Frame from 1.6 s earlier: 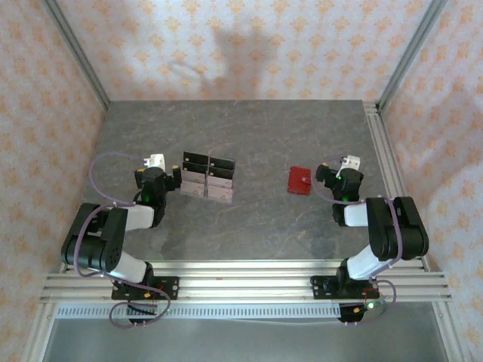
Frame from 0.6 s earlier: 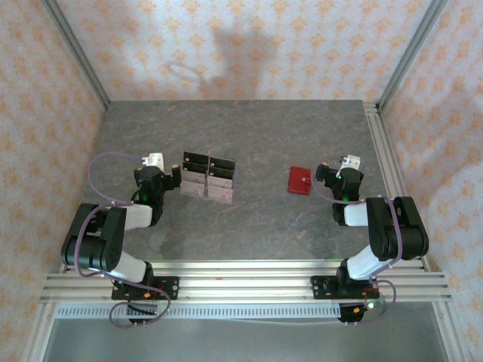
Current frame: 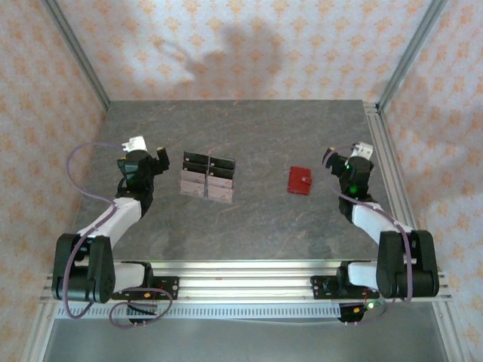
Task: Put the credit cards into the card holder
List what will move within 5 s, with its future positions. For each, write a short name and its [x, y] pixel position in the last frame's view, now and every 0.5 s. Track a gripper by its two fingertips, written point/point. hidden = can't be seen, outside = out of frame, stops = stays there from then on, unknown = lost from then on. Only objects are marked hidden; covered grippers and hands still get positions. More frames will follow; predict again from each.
clear tiered stand with cards: [208, 177] [208, 177] [208, 177] [209, 176] [217, 170] [225, 164] [236, 158] [248, 158] stops
robot's left gripper: [130, 157]/[158, 150] [145, 155]/[170, 146] [169, 168]/[191, 159] [177, 170]/[198, 161] [181, 168]/[201, 160] [191, 163]/[212, 156] [210, 155]/[232, 150] [221, 154]/[243, 150] [220, 148]/[243, 144] [187, 141]/[210, 132] [186, 155]/[209, 145]
robot's right gripper: [334, 151]/[359, 159] [303, 140]/[321, 153] [241, 181]/[261, 190] [224, 174]/[242, 185] [222, 162]/[236, 177] [237, 145]/[247, 163] [257, 137]/[264, 156] [268, 137]/[276, 158] [280, 137]/[291, 158] [307, 162]/[318, 167] [302, 175]/[311, 176]

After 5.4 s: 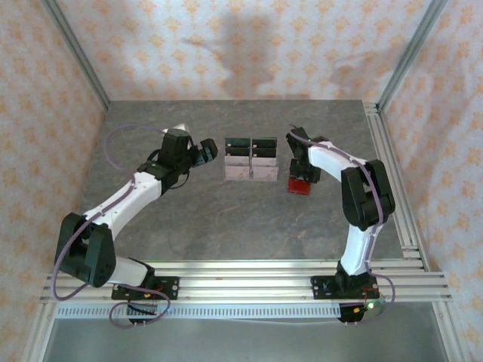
red card holder: [300, 180] [301, 181] [305, 183] [299, 183] [265, 195] [252, 190] [252, 192] [257, 192] [254, 183] [246, 175] [243, 174]
robot's left gripper: [188, 155]/[211, 146] [189, 156]/[213, 147] [191, 156]/[214, 147] [196, 162]/[220, 155] [217, 179]/[240, 173] [224, 186]/[245, 179] [235, 188]/[246, 184] [239, 184]/[242, 183] [220, 174]/[238, 165] [229, 164]/[242, 154] [241, 162]/[243, 161]
robot's right gripper: [299, 178]/[310, 179] [302, 180]/[310, 181] [309, 181]/[309, 181] [305, 181]/[305, 181] [272, 193]/[272, 193] [258, 188]/[258, 188] [255, 189]/[255, 189] [264, 192]/[264, 192] [260, 182]/[260, 182] [251, 171]/[251, 171] [250, 169]/[250, 169]

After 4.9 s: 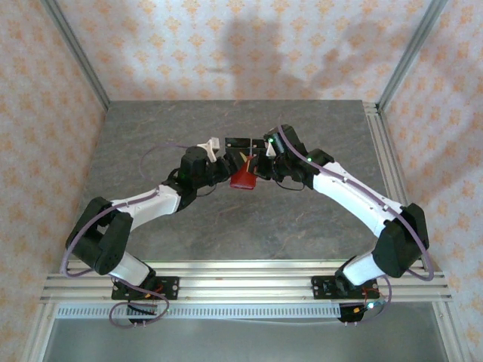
red card holder: [244, 173] [238, 179] [241, 186] [240, 186] [240, 186] [240, 188] [243, 193] [252, 210] [253, 210] stops
robot's left gripper: [239, 164]/[246, 158] [234, 165]/[235, 164] [237, 170]/[238, 169] [237, 169]/[237, 169] [237, 168]/[237, 167] [237, 170]/[238, 170] [239, 173]/[240, 173] [236, 194]/[248, 191] [223, 194]/[242, 192] stops
robot's right gripper: [250, 169]/[250, 169] [267, 176]/[269, 177] [243, 174]/[255, 177] [241, 176]/[251, 179] [241, 178]/[250, 181] [245, 182]/[245, 182] [262, 192]/[262, 192] [270, 206]/[270, 206] [265, 200]/[265, 200] [257, 188]/[257, 188] [278, 199]/[278, 199]

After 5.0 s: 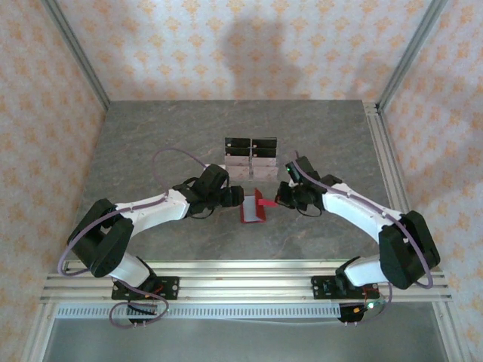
red card holder: [254, 207] [266, 207] [272, 207] [275, 207] [276, 207] [274, 206] [273, 205] [272, 206] [271, 206] [271, 206] [268, 203]
robot's left gripper: [221, 196]/[240, 195] [222, 200]/[242, 201] [230, 199]/[249, 201] [234, 200]/[253, 203] [235, 200]/[254, 202] [232, 195]/[252, 198] [232, 194]/[252, 197] [237, 197]/[253, 198] [249, 195]/[254, 194] [250, 195]/[255, 195] [250, 193]/[250, 193]
robot's right gripper: [279, 200]/[279, 200] [299, 212]/[299, 212] [297, 210]/[302, 212] [295, 190]/[306, 195] [285, 206]/[289, 208] [283, 206]/[286, 208] [283, 207]/[286, 208] [283, 207]/[286, 208] [283, 207]/[286, 209] [283, 207]/[286, 209] [280, 204]/[283, 205]

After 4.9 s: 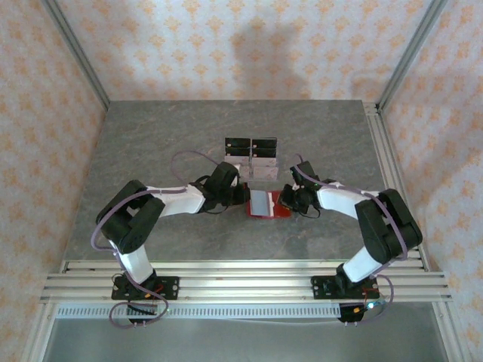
red card holder: [269, 204] [267, 199] [272, 199] [270, 203] [268, 207] [266, 208] [265, 208] [263, 209] stops
robot's left gripper: [249, 195]/[250, 195] [251, 189]/[252, 189] [264, 187]/[264, 187] [265, 190]/[265, 190] [250, 196]/[250, 196] [244, 199]/[244, 199] [244, 199]/[244, 199] [243, 200]/[243, 200] [242, 200]/[244, 200] [225, 198]/[237, 198] [224, 208]/[236, 211]
robot's right gripper: [281, 205]/[284, 207] [278, 202]/[280, 203] [277, 202]/[279, 203] [277, 200]/[280, 202] [292, 206]/[301, 210] [273, 202]/[285, 206] [270, 203]/[281, 206] [265, 200]/[276, 203] [257, 200]/[267, 204] stops

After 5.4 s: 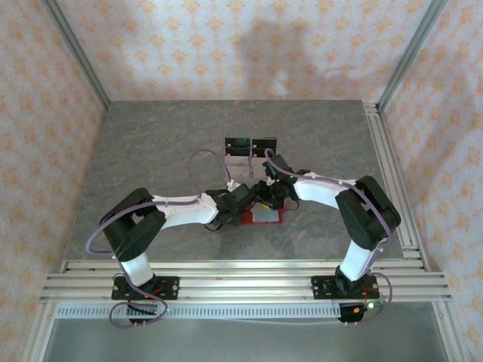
robot's left gripper: [223, 209]/[235, 213] [220, 209]/[231, 213] [230, 206]/[244, 210] [236, 209]/[249, 213] [241, 206]/[253, 210] [235, 208]/[248, 213] [236, 210]/[250, 216] [236, 209]/[251, 215] [234, 207]/[249, 213] [223, 206]/[238, 211] [198, 197]/[215, 198]
robot's right gripper: [251, 200]/[261, 204] [243, 200]/[253, 204] [242, 199]/[252, 204] [242, 199]/[252, 204] [244, 198]/[254, 203] [244, 197]/[254, 202] [241, 195]/[251, 200] [240, 193]/[250, 198] [240, 190]/[250, 195] [249, 181]/[260, 185] [245, 204]/[252, 205]

